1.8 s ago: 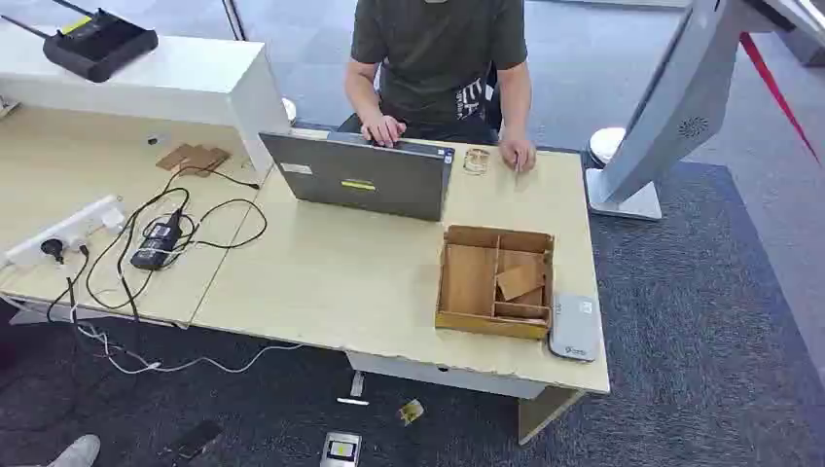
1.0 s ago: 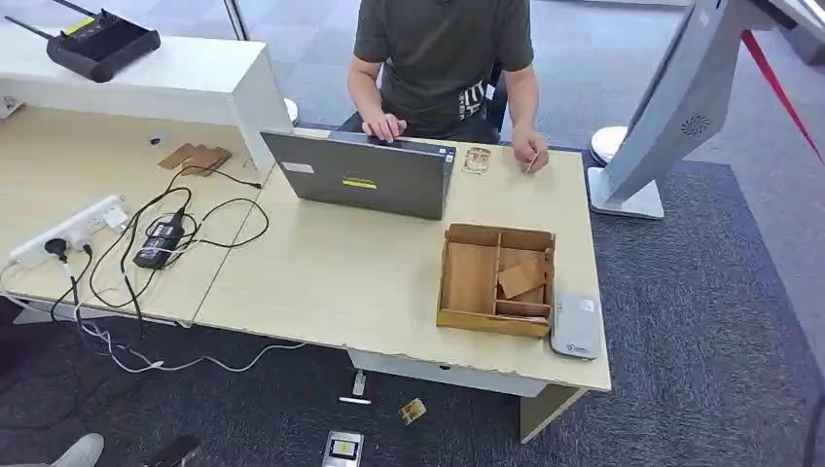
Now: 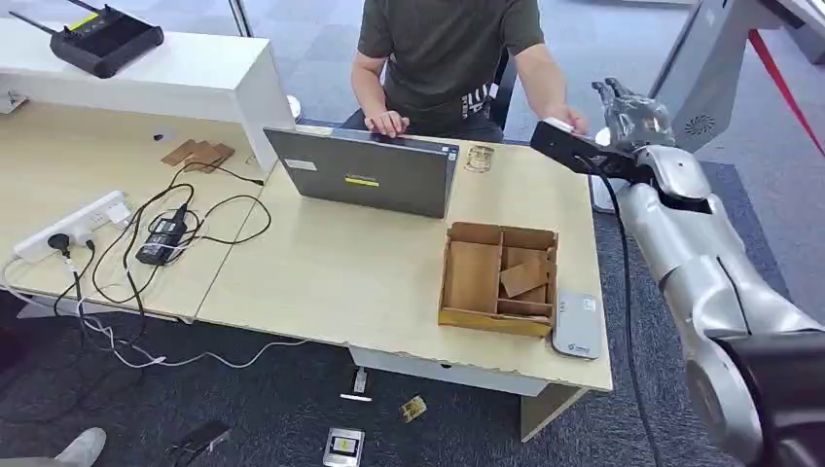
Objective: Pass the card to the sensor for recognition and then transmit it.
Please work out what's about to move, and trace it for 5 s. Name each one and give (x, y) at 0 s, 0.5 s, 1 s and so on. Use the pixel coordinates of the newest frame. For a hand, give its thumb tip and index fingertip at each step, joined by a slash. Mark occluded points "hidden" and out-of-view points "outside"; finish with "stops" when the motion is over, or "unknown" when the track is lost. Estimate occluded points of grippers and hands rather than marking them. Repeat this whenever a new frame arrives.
five-fingered robot hand: (580, 139)/(596, 85) (586, 139)/(589, 123) (606, 144)/(611, 130) (620, 197)/(626, 182) (634, 250)/(640, 235) (630, 275)/(636, 260) (615, 282)/(623, 268) (604, 287)/(611, 272) (612, 247)/(620, 231) (616, 166)/(624, 148) (588, 138)/(591, 118)
human hand on the right: (567, 128)/(581, 132) (575, 134)/(584, 142) (536, 154)/(538, 172) (510, 154)/(512, 172) (484, 155)/(487, 173) (478, 155)/(482, 172) (477, 155)/(482, 172) (473, 152)/(478, 170) (472, 151)/(477, 168) (473, 153)/(479, 168) (481, 132)/(489, 159)

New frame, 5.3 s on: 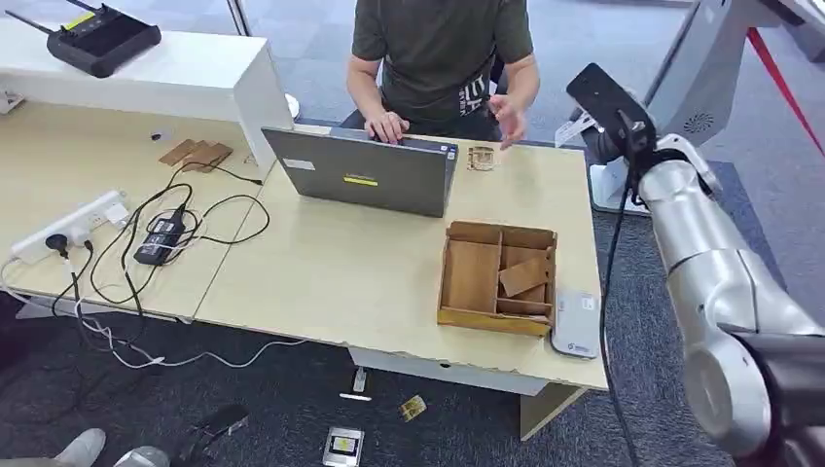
white card: (575, 128) (560, 131) (514, 115) (503, 139) (507, 157) stops
five-fingered robot hand: (581, 133)/(581, 114) (570, 136)/(567, 116) (557, 136)/(580, 79) (594, 183)/(624, 111) (656, 209)/(685, 125) (603, 299)/(625, 226) (570, 314)/(588, 243) (536, 329)/(550, 259) (515, 339)/(526, 271) stops
human hand on the right: (492, 102)/(503, 146) (513, 115)/(534, 139) (501, 108)/(506, 122) (507, 133)/(516, 135) (498, 143)/(509, 159) (499, 159)/(505, 175) stops

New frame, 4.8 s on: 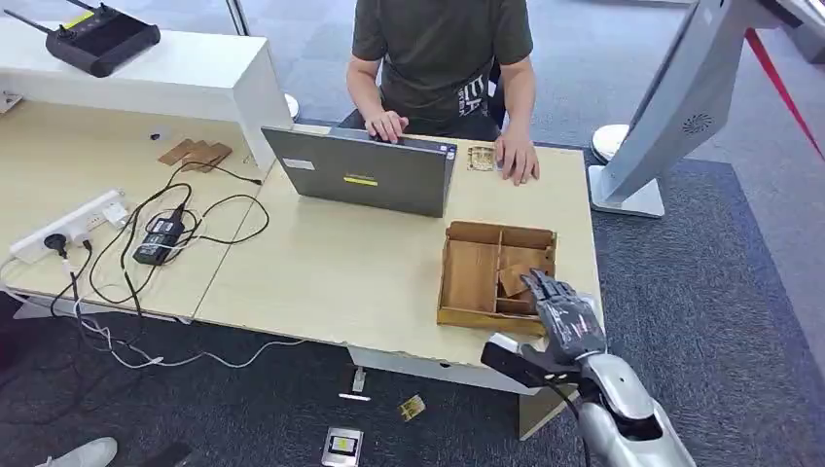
gold patterned card: hidden hidden hidden (518, 312) (527, 294) (549, 221) hidden hidden hidden (518, 127) (523, 164)
five-fingered robot hand: (512, 341)/(522, 276) (512, 339)/(522, 275) (515, 331)/(520, 286) (518, 322)/(519, 297) (530, 301)/(528, 280) (553, 228)/(549, 205) (551, 125)/(547, 100) (535, 101)/(535, 77) (537, 109)/(553, 77) (629, 136)/(704, 76) (700, 320)/(777, 286)
human hand on the right: (498, 157)/(505, 175) (498, 157)/(505, 175) (498, 157)/(505, 175) (498, 157)/(505, 175) (498, 157)/(505, 175) (498, 157)/(505, 175) (490, 114)/(513, 156) (488, 105)/(513, 160) (500, 133)/(506, 160) (509, 128)/(517, 138) (516, 155)/(522, 166)

